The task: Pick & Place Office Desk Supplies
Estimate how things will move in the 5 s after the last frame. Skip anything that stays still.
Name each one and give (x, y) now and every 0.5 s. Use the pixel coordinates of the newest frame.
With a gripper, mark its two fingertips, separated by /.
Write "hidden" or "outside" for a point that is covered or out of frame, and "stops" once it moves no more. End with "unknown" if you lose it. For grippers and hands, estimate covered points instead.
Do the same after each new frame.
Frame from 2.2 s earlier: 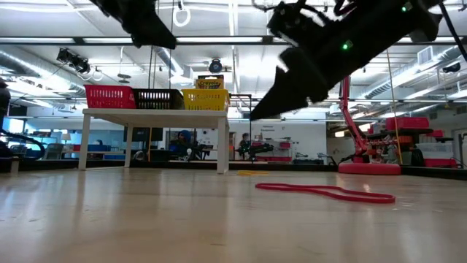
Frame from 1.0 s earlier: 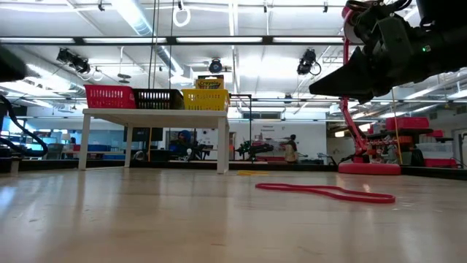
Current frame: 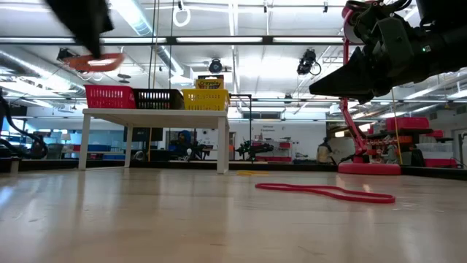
orange rubber band: (93, 62) (115, 54) (137, 47) (119, 73) (112, 88) (115, 82) (118, 77) hidden hidden hidden hidden
robot's left gripper: (93, 60)/(93, 60) (153, 44)/(153, 44) (138, 36)/(138, 36) (119, 66)/(119, 66) (114, 85)/(116, 85) (114, 78)/(120, 79) (111, 72)/(120, 79) (122, 64)/(131, 72) (122, 62)/(130, 72) (118, 75)/(126, 85) (162, 66)/(164, 64)

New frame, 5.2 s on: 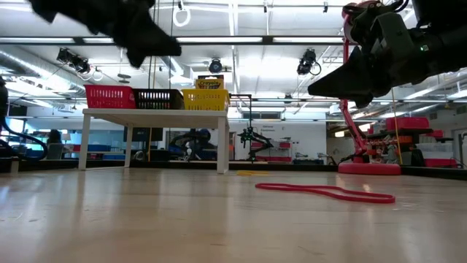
yellow rubber band: (252, 173) (252, 173) (252, 173) (252, 173) (251, 169) (247, 160) (244, 150) (242, 139) (222, 133) (177, 67) (137, 67)
robot's left gripper: (181, 51)/(181, 47) (181, 90)/(181, 90) (193, 84)/(193, 83) (188, 74)/(188, 74) (188, 77)/(188, 76) (187, 76)/(186, 75) (210, 107)/(209, 105) (232, 113)/(234, 112) (227, 105)/(227, 105) (177, 43)/(177, 43) (138, 39)/(138, 39)
robot's right gripper: (309, 90)/(309, 90) (293, 107)/(293, 108) (285, 133)/(291, 135) (260, 164)/(270, 162) (256, 174)/(263, 173) (261, 162)/(262, 162) (249, 125)/(249, 125) (239, 93)/(239, 93) (242, 68)/(242, 71) (265, 64)/(266, 67) (273, 79)/(273, 79)

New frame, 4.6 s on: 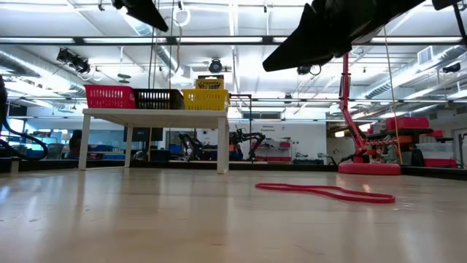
yellow rubber band: (167, 51) (129, 71) hidden hidden hidden hidden hidden hidden hidden hidden hidden
red rubber band: (325, 192) (325, 192) (325, 192) (325, 192) (325, 192) (325, 192) (325, 192) (325, 192) (325, 192) (299, 179) (273, 166)
robot's left gripper: (169, 32)/(170, 32) (132, 47)/(132, 47) (122, 68)/(125, 69) (112, 87)/(119, 87) (120, 68)/(133, 67) (150, 46)/(152, 43) (177, 57)/(177, 57) (176, 84)/(176, 84) (184, 84)/(184, 83) (185, 86)/(184, 86) (187, 99)/(187, 98)
robot's right gripper: (266, 66)/(266, 67) (272, 78)/(272, 79) (272, 78)/(272, 79) (270, 73)/(270, 73) (269, 71)/(269, 72) (269, 69)/(269, 69) (257, 47)/(257, 48) (316, 105)/(313, 110) (322, 170)/(322, 170) (315, 188)/(314, 188) (268, 143)/(268, 143)

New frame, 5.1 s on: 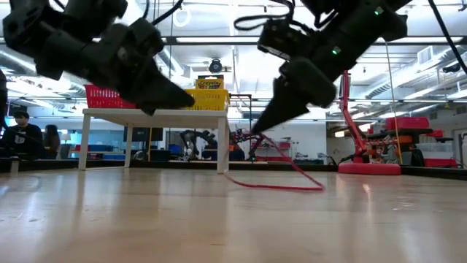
red rubber band: (268, 164) (239, 146) (236, 140) (194, 101) (142, 53) (119, 78) (109, 83) (109, 81) hidden hidden hidden
robot's left gripper: (192, 103)/(191, 101) (215, 119)/(217, 114) (228, 108)/(228, 108) (189, 68)/(189, 68) (150, 26)/(150, 26) (120, 60)/(122, 60) (112, 82)/(118, 84) (114, 66)/(120, 73) (119, 70)/(125, 75) (131, 46)/(130, 44) (93, 93)/(92, 93)
robot's right gripper: (256, 132)/(256, 132) (237, 104)/(237, 104) (232, 94)/(232, 94) (238, 93)/(244, 92) (243, 103)/(244, 102) (243, 103)/(243, 103) (242, 104)/(242, 104) (242, 105)/(242, 105) (243, 106)/(243, 106) (240, 115)/(240, 115) (231, 103)/(231, 103)

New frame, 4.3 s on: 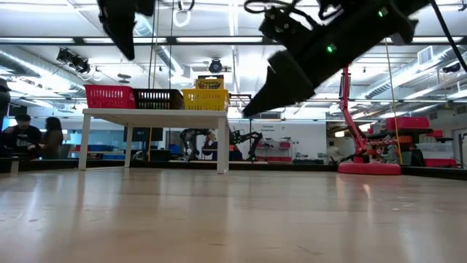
black binder clip: hidden hidden hidden (113, 56) (121, 53) (128, 49) hidden hidden hidden hidden hidden
robot's left gripper: (130, 62)/(132, 61) (109, 69)/(109, 69) (86, 96)/(85, 96) (118, 66)/(117, 65) (173, 4)/(173, 2) (185, 1)/outside (48, 108)/(39, 101) outside outside outside (58, 121)/(58, 121)
robot's right gripper: (245, 111)/(245, 111) (235, 111)/(235, 111) (230, 100)/(230, 100) (217, 84)/(217, 85) (219, 93)/(219, 94) (223, 101)/(223, 101) (225, 106)/(225, 106) (227, 110)/(227, 110) stops

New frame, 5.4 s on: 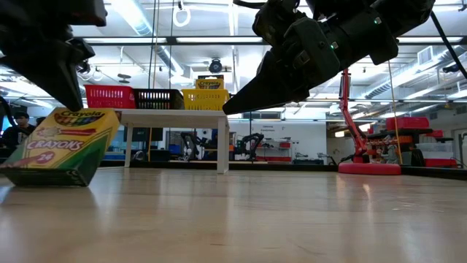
Crayola crayon box: (64, 148) (95, 143) (102, 156) (109, 169) (111, 169) (112, 169) (109, 170) (104, 172) (101, 171) (107, 166) (106, 160)
robot's left gripper: (80, 108)/(80, 108) (96, 101)/(95, 101) (120, 74)/(120, 74) (103, 103)/(103, 103) (103, 119)/(102, 117) (111, 158)/(105, 156) (124, 133)/(114, 122) (127, 135)/(118, 126) (129, 159)/(121, 151) (123, 165)/(121, 163) (125, 143)/(125, 143)
robot's right gripper: (227, 110)/(227, 110) (227, 110)/(227, 110) (227, 110)/(227, 110) (227, 110)/(227, 110) (227, 110)/(227, 110) (227, 111)/(227, 111) (228, 111)/(227, 111) (228, 112)/(228, 112) (230, 115)/(230, 115) (231, 117)/(231, 117) (232, 119)/(232, 119)

